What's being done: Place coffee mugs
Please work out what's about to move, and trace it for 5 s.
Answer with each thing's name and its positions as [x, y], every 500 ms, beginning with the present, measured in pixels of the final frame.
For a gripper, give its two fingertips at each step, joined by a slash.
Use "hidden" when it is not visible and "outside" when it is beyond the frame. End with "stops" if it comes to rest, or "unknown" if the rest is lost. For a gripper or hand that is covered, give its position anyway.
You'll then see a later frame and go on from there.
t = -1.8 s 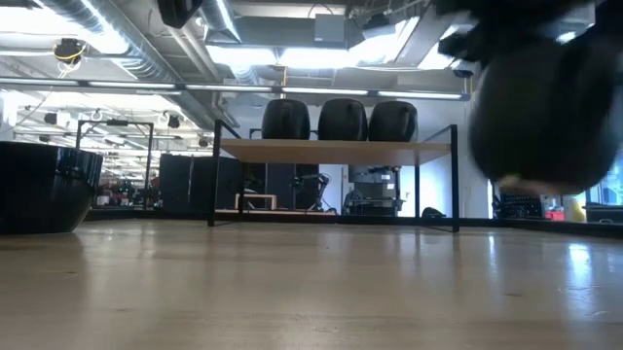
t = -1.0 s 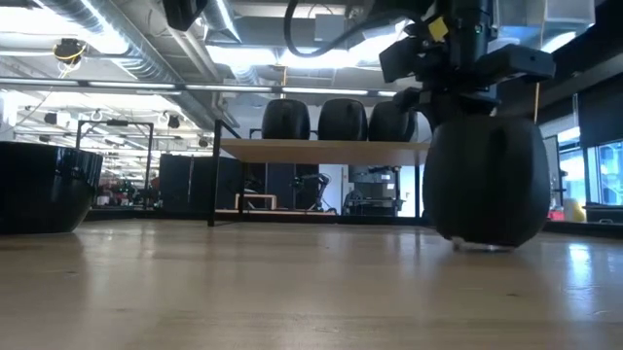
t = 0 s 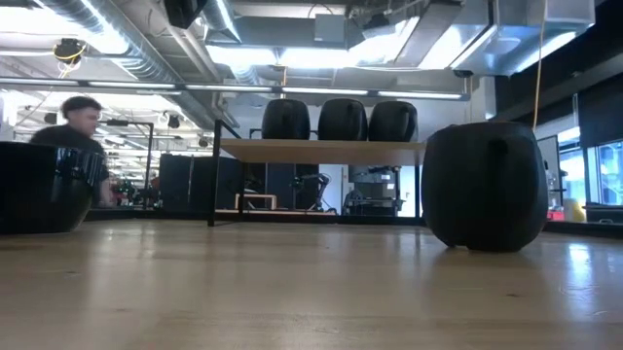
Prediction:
robot's right gripper: outside [461, 32]/[457, 40] [400, 83]/[400, 82] [402, 106]/[402, 106] [411, 109]/[411, 108] [403, 112]/[403, 112] [412, 114]/[412, 114] [358, 75]/[358, 75] [344, 105]/[344, 105] [353, 111]/[353, 111] [363, 114]/[363, 114]

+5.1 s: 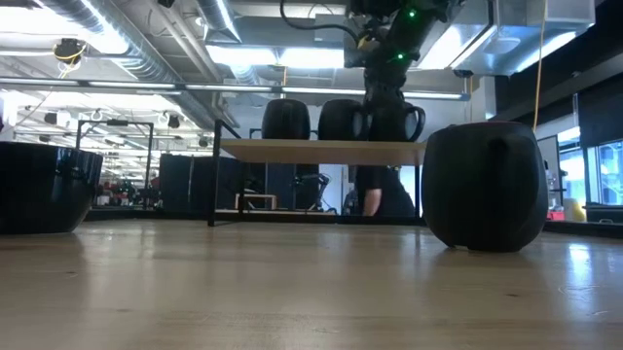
robot's right gripper: [365, 115]/[365, 115] [330, 74]/[330, 73] [281, 79]/[281, 79] [283, 104]/[283, 104] [294, 110]/[294, 109] [298, 98]/[299, 97] outside [550, 39]/[548, 42] [595, 46]/[572, 96] [558, 116]/[544, 145] [538, 143]/[521, 164]

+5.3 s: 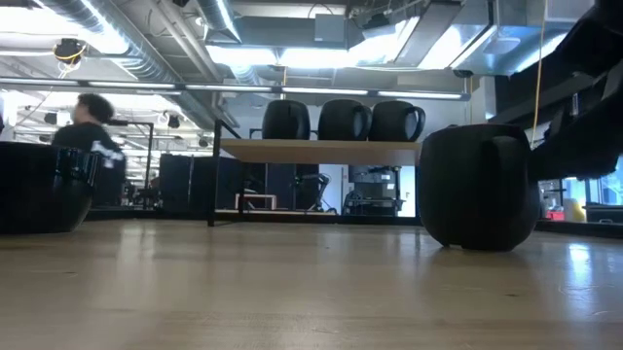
matte black rounded mug: [479, 187] [479, 187] [449, 119] [420, 51] [408, 75] [401, 94] [399, 104] [397, 109] stops
robot's right gripper: [530, 155]/[510, 171] [496, 171]/[484, 178] [478, 132]/[476, 133] [415, 14]/[415, 15] [396, 50]/[396, 51] [396, 73]/[396, 74] [394, 85]/[394, 86] [393, 93]/[392, 95] [393, 99]/[392, 100] [398, 102]/[396, 109] [411, 97]/[410, 105]

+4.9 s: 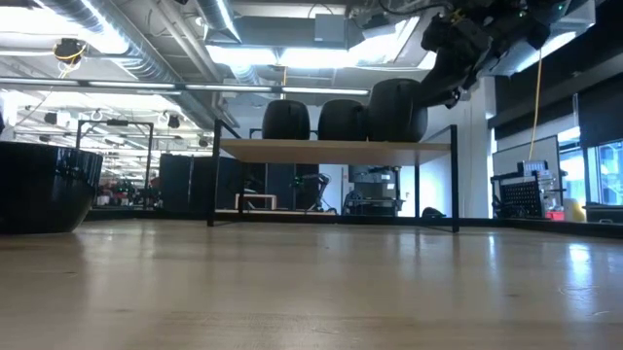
glossy black wide mug: [37, 188] [37, 188] [37, 188] [37, 188] [37, 188] [46, 187] [128, 175] [254, 157] [271, 175] [288, 193] [288, 193]
robot's left gripper: outside outside [154, 33]/[147, 19] [29, 101]/[12, 88] [33, 146]/[12, 140] [17, 180]/[8, 178] [146, 118]/[145, 117] [264, 140]/[265, 139] [297, 168]/[299, 167] [304, 153]/[316, 145] outside
robot's right gripper: [410, 100]/[408, 108] [437, 68]/[435, 81] outside/[463, 11] outside/[497, 23] outside/[503, 30] [508, 9]/[492, 35] [507, 13]/[492, 38] [521, 44]/[504, 63] [563, 36]/[540, 58] [567, 36]/[543, 59] [503, 3]/[489, 35]

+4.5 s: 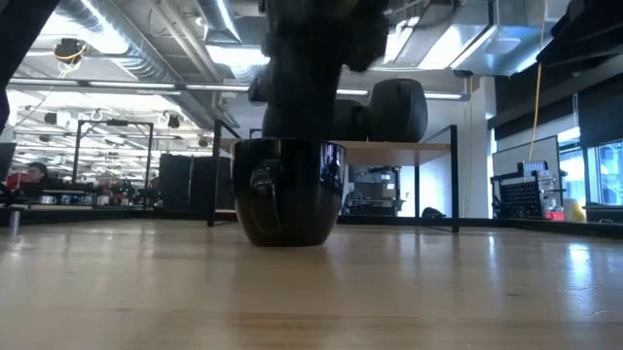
glossy black wide mug: [288, 193] [288, 193] [288, 193] [288, 193] [287, 193] [288, 193] [283, 177] [285, 116] [293, 78] [302, 100] [313, 105]
robot's left gripper: [304, 153]/[316, 145] outside outside [109, 25]/outside [93, 16]/outside [94, 16]/outside [96, 15]/outside outside outside outside outside
robot's right gripper: [567, 36]/[543, 59] [503, 3]/[489, 35] [385, 85]/[383, 120] [271, 173]/[296, 192] [242, 196]/[273, 206] [255, 193]/[275, 197] [255, 201]/[257, 201] [252, 79]/[253, 80] [261, 71]/[262, 72] [273, 92]/[274, 93] [284, 99]/[285, 99]

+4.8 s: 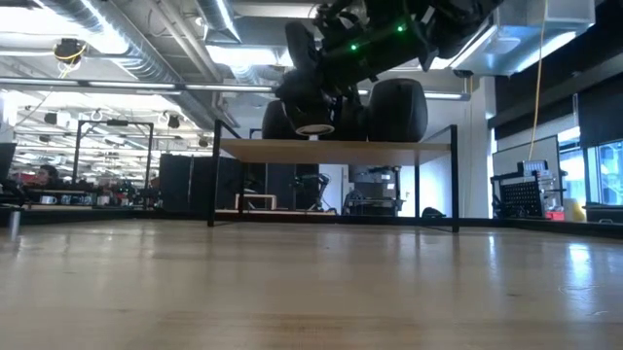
glossy black wide mug: [311, 103] [317, 107] [324, 111] [329, 114] [330, 114] [331, 115] [331, 115] [331, 115] [331, 115] [335, 115] [338, 114]
robot's left gripper: outside outside outside outside outside outside outside [265, 64]/[268, 54] [286, 116]/[287, 116] [303, 111]/[303, 111] [321, 110]/[321, 109]
robot's right gripper: [281, 95]/[282, 96] [289, 106]/[291, 106] [294, 110]/[296, 111] [299, 116]/[302, 117] [297, 114]/[308, 118] [302, 105]/[315, 108] [320, 41]/[333, 50] outside [528, 7]/[515, 38] [524, 12]/[513, 41] [527, 16]/[515, 45]

